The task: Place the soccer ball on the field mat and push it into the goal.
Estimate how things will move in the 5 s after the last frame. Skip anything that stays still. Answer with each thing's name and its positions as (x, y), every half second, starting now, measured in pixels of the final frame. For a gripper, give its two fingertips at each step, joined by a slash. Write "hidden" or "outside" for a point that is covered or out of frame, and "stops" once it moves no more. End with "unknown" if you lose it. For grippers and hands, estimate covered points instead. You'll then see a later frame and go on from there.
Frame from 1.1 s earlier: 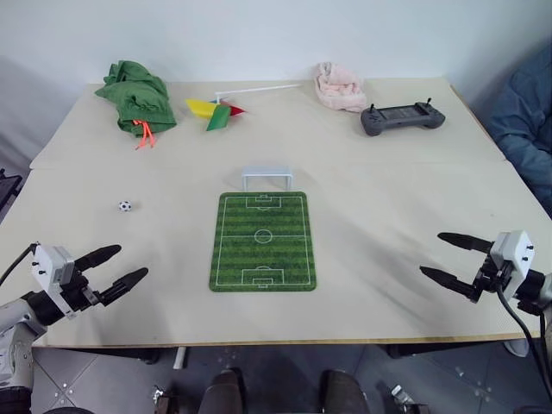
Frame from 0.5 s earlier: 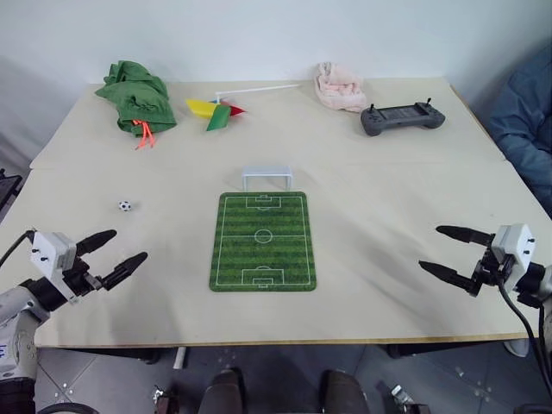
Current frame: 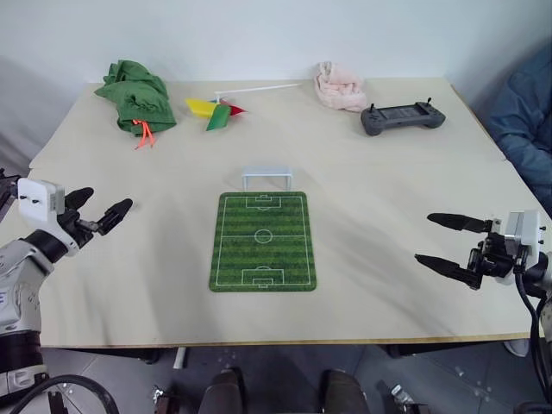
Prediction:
small soccer ball: (125, 206) (125, 206) (131, 204) (134, 201) (160, 179) (204, 197) (239, 232) (275, 267) stops
green soccer field mat: (263, 242) (263, 242) (267, 241) (270, 241) (270, 241) (271, 241) (272, 241) (273, 241) (275, 243) stops
left gripper: (93, 190)/(132, 201) (107, 198)/(142, 199) (120, 203)/(153, 204) (135, 200)/(145, 203) (160, 177)/(171, 182) (204, 193)/(213, 203) (241, 227)/(247, 239) (278, 260)/(281, 276) (278, 259)/(282, 280) (278, 257)/(284, 285) (278, 253)/(285, 286)
right gripper: (427, 216)/(415, 255) (424, 221)/(412, 260) (436, 222)/(426, 262) (437, 223)/(426, 263) (439, 222)/(430, 262) (437, 234)/(430, 277) (435, 248)/(431, 291) (434, 262)/(431, 306) stops

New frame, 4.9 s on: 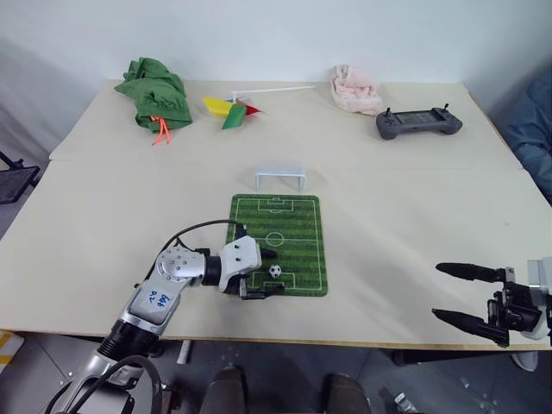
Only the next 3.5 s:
small soccer ball: (275, 271) (275, 270) (275, 269) (275, 269) (278, 256) (290, 196) (281, 173) (273, 179)
left gripper: (278, 254)/(285, 288) (280, 248)/(286, 280) (284, 257)/(285, 274) (279, 300)/(278, 307) (283, 273)/(284, 279) (279, 226)/(280, 231) (253, 196)/(255, 200) (215, 151)/(218, 155)
right gripper: (436, 267)/(432, 310) (437, 262)/(432, 304) (437, 259)/(431, 299) (437, 260)/(432, 301) (442, 265)/(434, 306) (449, 250)/(436, 290) (462, 225)/(446, 262) (460, 215)/(444, 249)

